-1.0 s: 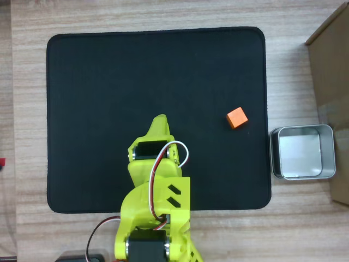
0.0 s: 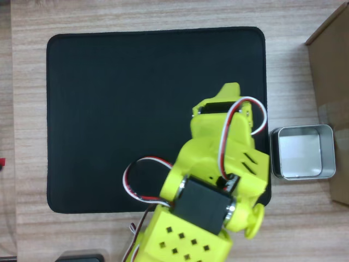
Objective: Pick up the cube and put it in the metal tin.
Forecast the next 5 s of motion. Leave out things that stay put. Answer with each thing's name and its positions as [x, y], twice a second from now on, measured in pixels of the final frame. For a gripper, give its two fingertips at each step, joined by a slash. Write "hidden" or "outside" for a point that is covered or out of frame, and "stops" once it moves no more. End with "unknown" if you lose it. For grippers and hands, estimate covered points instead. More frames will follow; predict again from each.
gripper: [236, 106]/[235, 89] [239, 122]/[231, 101] [239, 130]/[228, 107] [246, 125]/[243, 117] [280, 110]/[279, 100] [320, 149]/[318, 139] [321, 150]/[316, 132] [320, 139]/[322, 117] [282, 76]/[285, 62] [181, 71]/[181, 71] [159, 95]/[159, 95]

